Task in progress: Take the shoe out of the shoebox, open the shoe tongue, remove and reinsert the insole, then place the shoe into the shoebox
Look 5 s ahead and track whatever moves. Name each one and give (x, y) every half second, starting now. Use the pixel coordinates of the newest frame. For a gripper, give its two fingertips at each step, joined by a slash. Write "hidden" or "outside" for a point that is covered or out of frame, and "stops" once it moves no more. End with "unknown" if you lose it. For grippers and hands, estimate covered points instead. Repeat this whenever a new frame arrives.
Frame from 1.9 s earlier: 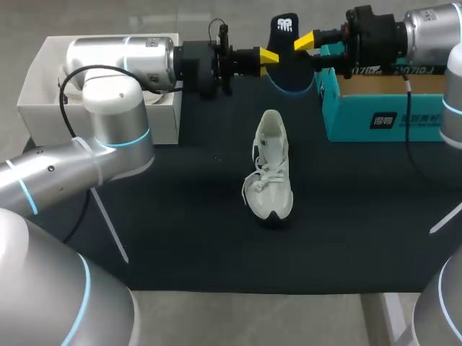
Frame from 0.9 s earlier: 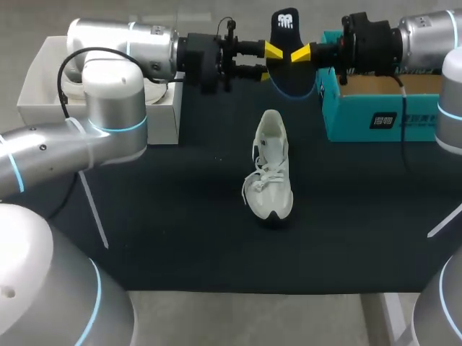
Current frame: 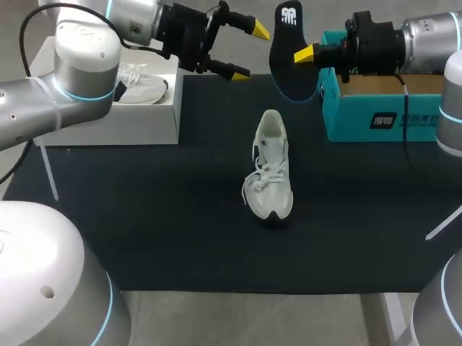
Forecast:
black insole: (293, 56) (295, 49) (295, 46) (294, 42) (292, 37) (289, 32) (288, 30) (288, 30) (286, 31) (275, 37) (269, 43)
robot's left gripper: (267, 39)/(251, 73) (260, 39)/(245, 74) (226, 48)/(210, 82) (184, 60)/(169, 91) (143, 66)/(127, 98) (139, 67)/(122, 101) stops
robot's right gripper: (294, 60)/(294, 61) (296, 56)/(296, 57) (298, 51)/(298, 53) (296, 45)/(296, 46) (293, 38)/(293, 39) (289, 37)/(289, 38) (289, 37)/(289, 38) (289, 37)/(289, 38) (289, 37)/(289, 38) (272, 44)/(272, 45) (270, 51)/(270, 51)

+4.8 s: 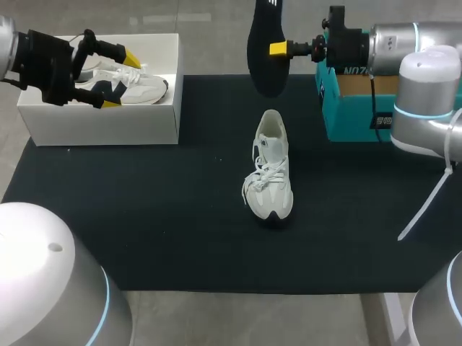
black insole: (269, 40) (269, 48) (269, 58) (270, 71) (271, 79) (269, 80) (268, 83) (270, 91) (274, 100) (271, 107) (270, 91)
robot's right gripper: (270, 50)/(270, 51) (271, 52)/(271, 53) (272, 73)/(272, 73) (271, 86)/(272, 86) (271, 93)/(271, 93) (271, 93)/(271, 93) (267, 97)/(268, 97) (272, 106)/(272, 106) (275, 117)/(276, 117) (271, 124)/(272, 124) (272, 109)/(272, 109)

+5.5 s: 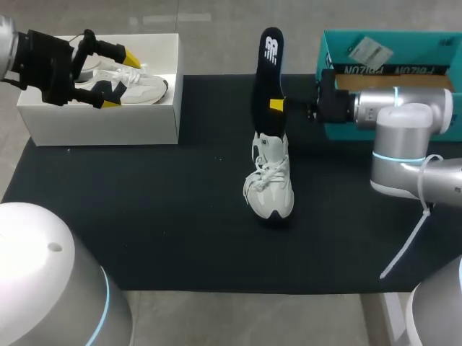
black insole: (269, 86) (270, 93) (271, 101) (271, 109) (271, 112) (270, 115) (270, 118) (270, 118) (270, 115) (271, 121) (271, 127)
robot's right gripper: (270, 104)/(271, 104) (270, 110)/(271, 110) (270, 120)/(271, 120) (270, 128)/(271, 128) (271, 134)/(271, 134) (271, 135)/(271, 135) (270, 140)/(270, 140) (269, 134)/(271, 134) (271, 124)/(272, 124) (271, 130)/(271, 130) (270, 137)/(271, 137)

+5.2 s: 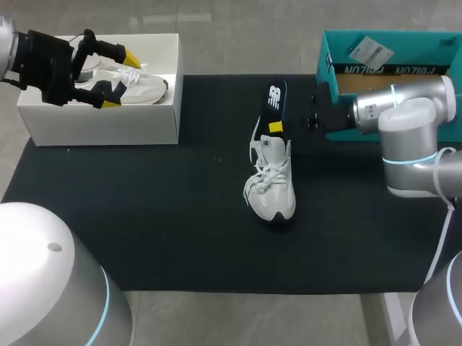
black insole: (271, 129) (270, 129) (267, 143) (269, 143) (269, 148) (269, 154) (269, 159) (269, 162) (269, 166) stops
robot's right gripper: (270, 129)/(273, 128) (269, 123)/(270, 123) (265, 139)/(266, 140) (269, 124)/(272, 124) (271, 129)/(271, 129) (269, 138)/(270, 139) (272, 125)/(273, 125) (271, 129)/(271, 129) (269, 141)/(269, 141) (267, 133)/(271, 134) (268, 126)/(274, 128)

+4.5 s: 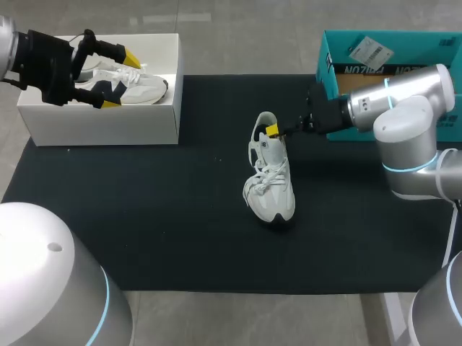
robot's right gripper: (267, 133)/(271, 134) (268, 126)/(274, 128) (276, 118)/(277, 118) (276, 118)/(276, 118) (275, 119)/(275, 119) (267, 120)/(267, 120) (263, 132)/(263, 132) (262, 148)/(262, 148) (262, 138)/(262, 138) (263, 148)/(264, 148) (262, 146)/(262, 146)

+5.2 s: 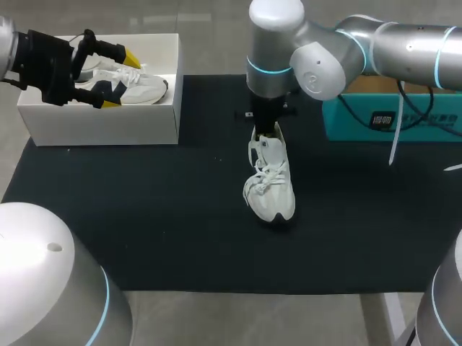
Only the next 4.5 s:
robot's right gripper: (263, 139)/(263, 139) (264, 151)/(264, 151) (263, 150)/(263, 150) (265, 160)/(265, 160) (266, 149)/(267, 149) (270, 140)/(270, 140) (268, 147)/(268, 147) (264, 148)/(274, 148) (252, 148)/(285, 149) (251, 148)/(285, 148)

